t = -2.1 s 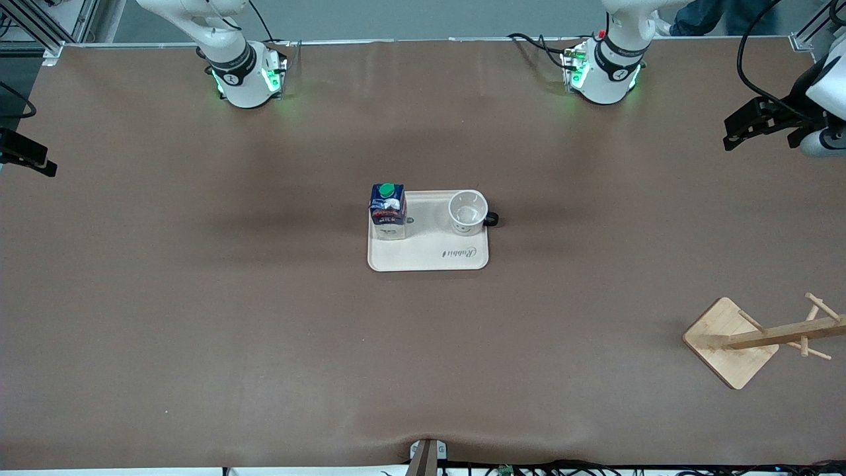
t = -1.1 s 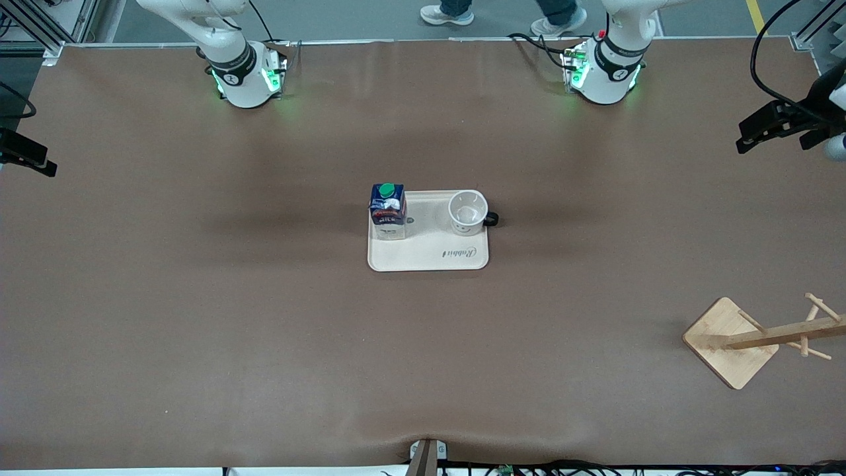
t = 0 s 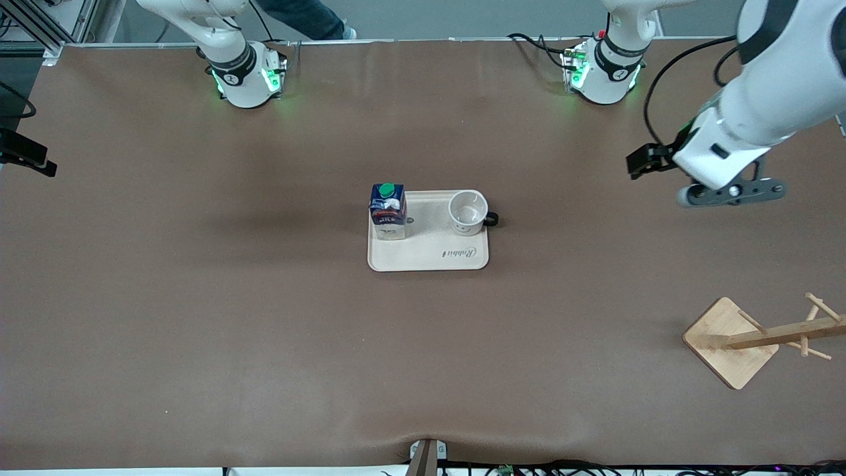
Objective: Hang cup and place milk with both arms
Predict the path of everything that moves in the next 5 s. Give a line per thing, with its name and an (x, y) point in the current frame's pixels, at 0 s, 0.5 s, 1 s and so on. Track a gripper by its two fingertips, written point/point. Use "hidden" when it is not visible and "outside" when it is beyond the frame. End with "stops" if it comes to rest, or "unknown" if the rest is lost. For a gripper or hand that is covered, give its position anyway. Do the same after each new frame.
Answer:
white smiley mug: (469, 213) (469, 213) (469, 213) (469, 213) (467, 216) (464, 219) (462, 223) (476, 229) (527, 241) (590, 257) (662, 259)
robot's left gripper: (633, 174)/(685, 170) (542, 202)/(586, 191) (494, 205)/(528, 185) (465, 197)/(491, 173) (459, 199)/(478, 179) (469, 206)/(475, 199) (471, 213)/(473, 211) (482, 212)/(484, 211) (549, 231)/(551, 229) (610, 248)/(612, 246) (692, 254)/(696, 254)
robot's right gripper: outside/(53, 171) outside/(52, 171) outside/(53, 172) (1, 176)/(58, 176) (1, 176)/(58, 176) (6, 182)/(62, 181) (13, 185)/(69, 184) (25, 194)/(79, 192) (48, 203)/(96, 200) (81, 210)/(127, 204) (143, 194)/(189, 198)

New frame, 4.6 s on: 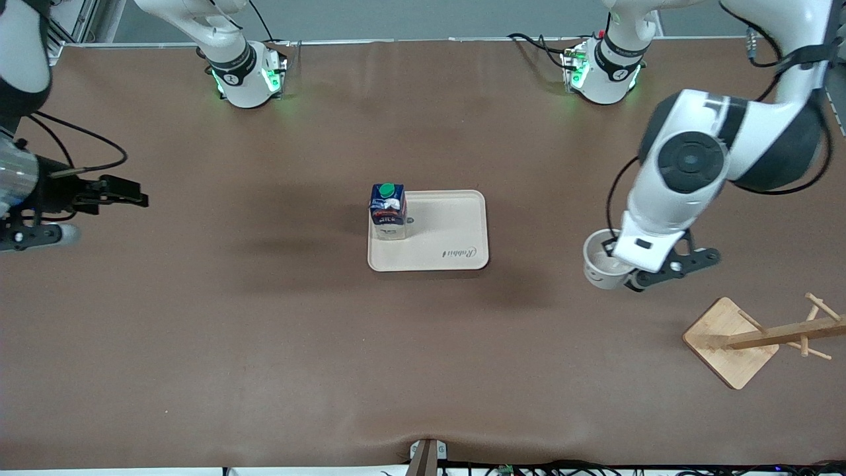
white smiley mug: (609, 260) (683, 258) (722, 261) (761, 264) (779, 269) (794, 275) (793, 306) (792, 318) (793, 308) (792, 309) (790, 317)
blue and white milk carton: (387, 212) (387, 212) (387, 212) (387, 212) (387, 212) (387, 212) (387, 212) (382, 214) (373, 218) (354, 225) (260, 229)
robot's left gripper: (630, 252)/(634, 251) (709, 254)/(713, 254) (774, 259)/(778, 259) (796, 265)/(801, 265) (826, 274)/(830, 275) (829, 275)/(834, 276) (814, 286)/(826, 289) (783, 278)/(836, 287) (755, 251)/(813, 258) (757, 226)/(815, 231) (766, 194)/(828, 199)
robot's right gripper: (100, 208)/(145, 201) (160, 191)/(206, 196) (233, 195)/(277, 196) (329, 180)/(370, 191) (367, 186)/(404, 197) (365, 195)/(403, 204) (368, 200)/(405, 208) (371, 202)/(397, 207) (366, 200)/(388, 205) (337, 209)/(360, 216) (232, 215)/(258, 220)

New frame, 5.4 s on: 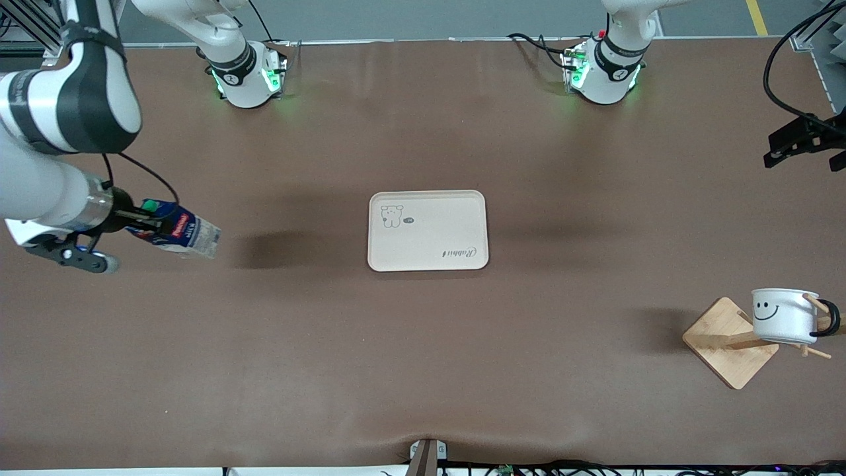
blue and white milk carton: (178, 230) (152, 235) (149, 236) (159, 238) stops
robot's left gripper: (768, 164)/(829, 167) (757, 148)/(815, 146) (753, 141)/(811, 139) (757, 134)/(816, 132) (761, 133)/(820, 130) (760, 134)/(819, 131) (751, 137)/(809, 136) (750, 135)/(809, 134) (749, 135)/(807, 133) (735, 133)/(795, 134) (734, 131)/(796, 131)
robot's right gripper: (145, 219)/(170, 227) (113, 227)/(137, 234) (116, 227)/(138, 232) (126, 228)/(146, 233) (120, 225)/(150, 232) (103, 216)/(141, 225) (62, 222)/(106, 227) (26, 216)/(75, 221) (16, 203)/(67, 207) outside/(31, 174) outside/(54, 157)

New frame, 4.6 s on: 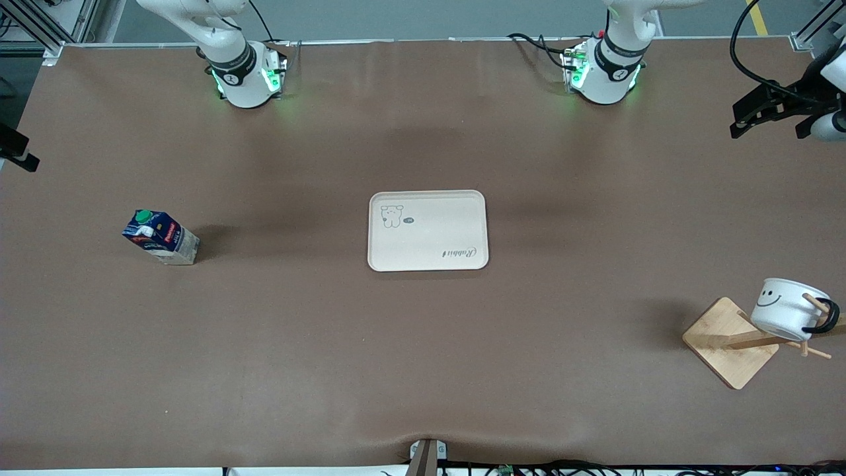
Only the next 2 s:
robot's right gripper: outside/(34, 167) outside/(50, 156) stops

